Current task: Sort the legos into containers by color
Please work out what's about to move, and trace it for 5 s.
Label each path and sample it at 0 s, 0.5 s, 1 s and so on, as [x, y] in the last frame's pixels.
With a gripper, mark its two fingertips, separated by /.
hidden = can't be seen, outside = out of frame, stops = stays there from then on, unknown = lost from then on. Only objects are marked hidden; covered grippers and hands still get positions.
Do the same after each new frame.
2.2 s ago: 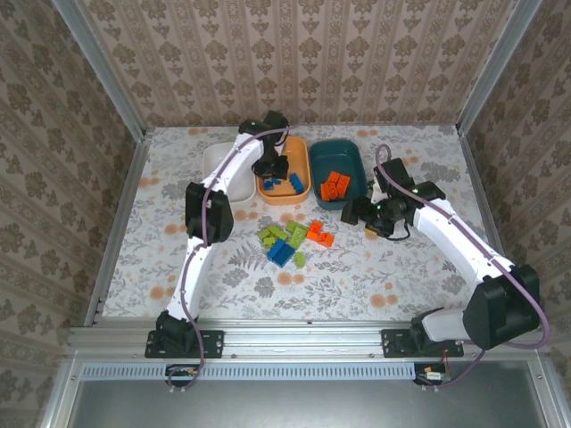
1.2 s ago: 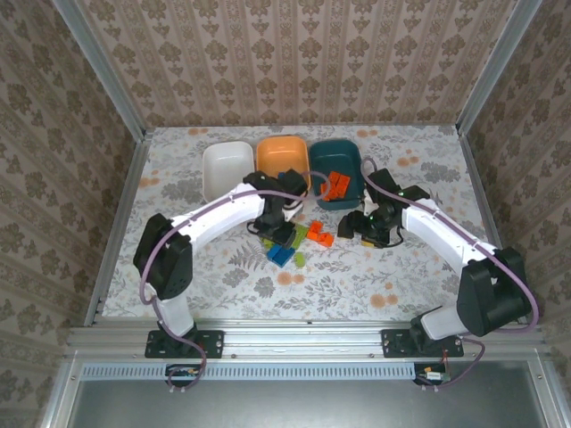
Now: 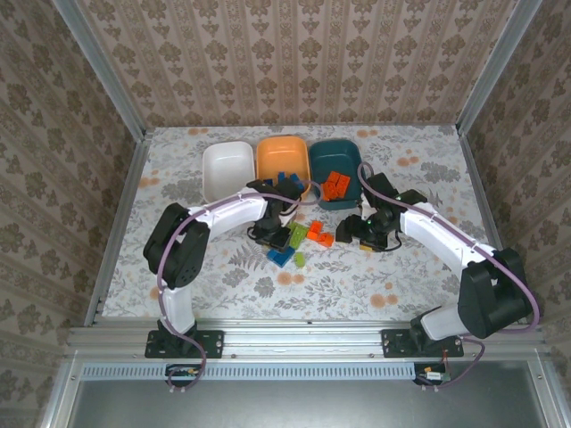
blue lego brick: [276, 250] [272, 249] [269, 249] [271, 195] [283, 168] [288, 165] [290, 161] stops
blue lego brick: [284, 256] [285, 258] [286, 259] [286, 259] [286, 259] [286, 259] [286, 259] [286, 259] [286, 259] [285, 259] [279, 244]
robot's left gripper: [271, 247]/[279, 251] [271, 250]/[279, 253] [270, 250]/[270, 250] [273, 197]/[273, 197] [285, 165]/[285, 165] [280, 163]/[287, 162] [266, 179]/[280, 181] [277, 249]/[295, 256] [279, 255]/[295, 262] [280, 263]/[291, 268] [275, 253]/[282, 255]
robot's right gripper: [339, 241]/[359, 247] [338, 240]/[358, 245] [338, 240]/[358, 245] [338, 241]/[358, 246] [350, 242]/[370, 249] [362, 250]/[384, 256] [349, 245]/[370, 251] [338, 240]/[359, 247] [339, 238]/[359, 244] [342, 241]/[362, 248] [342, 241]/[362, 248]

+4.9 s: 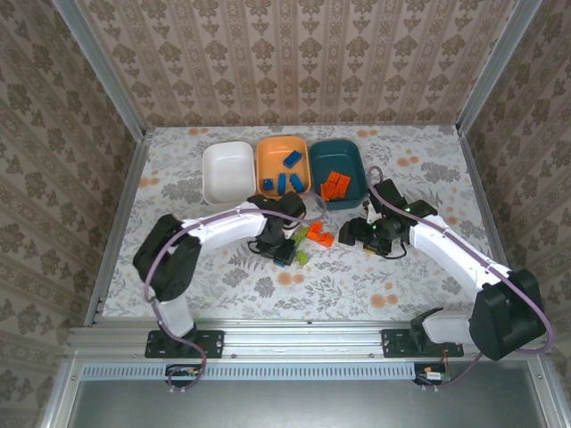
blue lego brick: [281, 256] [273, 195] [273, 161] [274, 159] [274, 166] stops
small orange lego brick: [327, 239] [327, 239] [327, 239] [327, 239] [327, 239] [327, 239] hidden hidden hidden hidden [334, 160]
robot's left gripper: [278, 259]/[285, 261] [263, 194]/[271, 193] [270, 160]/[277, 158] [272, 169]/[278, 167] [268, 168]/[282, 165] [259, 165]/[276, 161] [236, 174]/[255, 170] [225, 181]/[245, 176] [225, 183]/[245, 178] [233, 192]/[254, 190] [240, 210]/[262, 211]
robot's right gripper: [342, 241]/[363, 248] [338, 237]/[357, 245] [342, 236]/[362, 243] [353, 240]/[375, 247] [351, 243]/[373, 250] [328, 248]/[346, 235] [324, 250]/[334, 232] [324, 245]/[329, 236] [328, 229]/[333, 224] [328, 161]/[337, 161] [330, 156]/[338, 160]

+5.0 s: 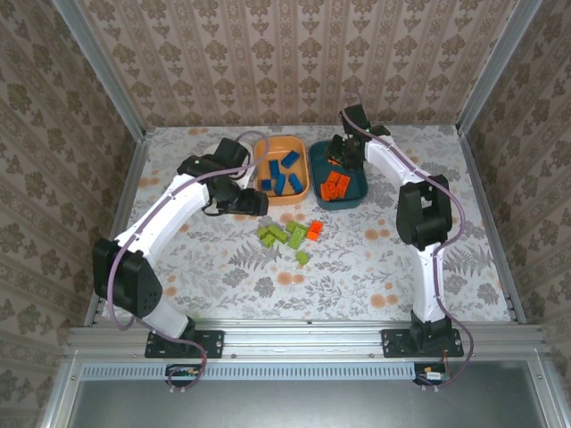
small green lego brick: [302, 258] [302, 258] [302, 258] [302, 258] [302, 258] hidden hidden hidden hidden [229, 188] [229, 188]
robot's left gripper: [240, 210]/[262, 211] [236, 216]/[259, 218] [235, 215]/[260, 216] [235, 207]/[259, 204] [229, 203]/[252, 197] [224, 207]/[247, 201] [222, 210]/[246, 203] [213, 207]/[237, 199] [197, 214]/[222, 205] [195, 217]/[221, 208] [197, 210]/[222, 200]
robot's right gripper: [330, 156]/[338, 160] [329, 154]/[341, 161] [325, 148]/[341, 155] [308, 216]/[325, 204] [295, 256]/[312, 244] [298, 265]/[312, 255] [303, 262]/[309, 258] [278, 220]/[284, 219] [234, 189]/[239, 190] [226, 185]/[239, 188] [234, 181]/[249, 182]

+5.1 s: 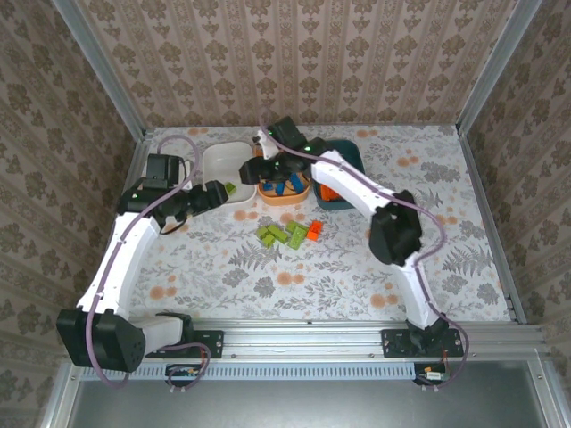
long orange lego brick: [314, 230] [314, 230] [314, 230] [314, 230] [314, 230] [322, 234] [331, 211] [340, 180] [344, 175] hidden [342, 162]
robot's left gripper: [198, 206]/[223, 196] [222, 201]/[248, 193] [227, 203]/[254, 193] [221, 202]/[250, 192] [211, 206]/[239, 195] [210, 210]/[238, 199] [213, 210]/[241, 199] [217, 209]/[245, 199] [209, 209]/[239, 199] stops
robot's right gripper: [242, 179]/[258, 179] [304, 216]/[322, 208] [307, 224]/[330, 226] [309, 218]/[331, 224] [310, 224]/[330, 230] [317, 231]/[329, 234] [328, 225]/[336, 227] [340, 177]/[349, 179] [336, 181]/[345, 182] [328, 177]/[357, 178] [353, 132]/[385, 139]

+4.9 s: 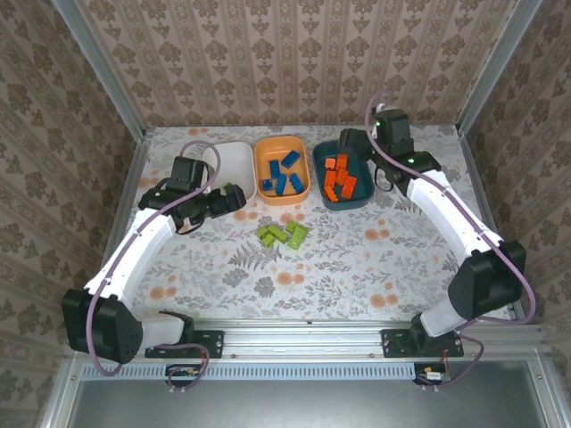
long green lego brick: [297, 228] [297, 228] [297, 228] [297, 228] [300, 230] [302, 229] [302, 229] [303, 228] [293, 217] [246, 174] [240, 177]
robot's left gripper: [211, 211]/[240, 201] [214, 210]/[243, 199] [224, 225]/[252, 216] [219, 224]/[247, 215] [220, 226]/[247, 216] [220, 227]/[248, 217] [219, 227]/[247, 217] [210, 229]/[238, 219] [210, 230]/[238, 219] [199, 224]/[226, 212] [197, 228]/[225, 217]
robot's right gripper: [348, 137]/[380, 141] [322, 179]/[346, 185] [293, 240]/[314, 241] [297, 236]/[310, 236] [314, 237]/[315, 237] [304, 235]/[321, 236] [290, 227]/[317, 231] [296, 229]/[318, 232] [289, 221]/[306, 225] [234, 166]/[247, 176] [231, 172]/[243, 185]

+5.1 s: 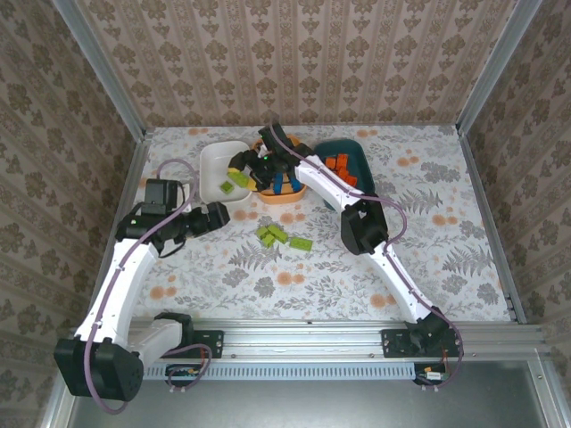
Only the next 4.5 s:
long green lego brick: [239, 177] [229, 188] hidden [219, 199] hidden hidden hidden [219, 199] stops
long green lego brick: [301, 243] [301, 243] [301, 243] [301, 243] [301, 243] [301, 243] [301, 243] [301, 243] [294, 235] [260, 191]
robot's left gripper: [196, 228]/[224, 216] [194, 227]/[222, 215] [244, 211]/[273, 221] [288, 226]/[309, 247] [294, 231]/[316, 246] [289, 240]/[312, 251] [291, 245]/[314, 255] [291, 244]/[311, 251] [290, 240]/[309, 246] [244, 188]/[265, 189]
robot's right gripper: [230, 171]/[243, 185] [230, 169]/[245, 184] [316, 157]/[331, 173] [348, 193]/[363, 208] [353, 191]/[368, 206] [351, 191]/[367, 207] [351, 192]/[366, 207] [350, 193]/[365, 208] [350, 193]/[365, 209] [349, 197]/[364, 213]

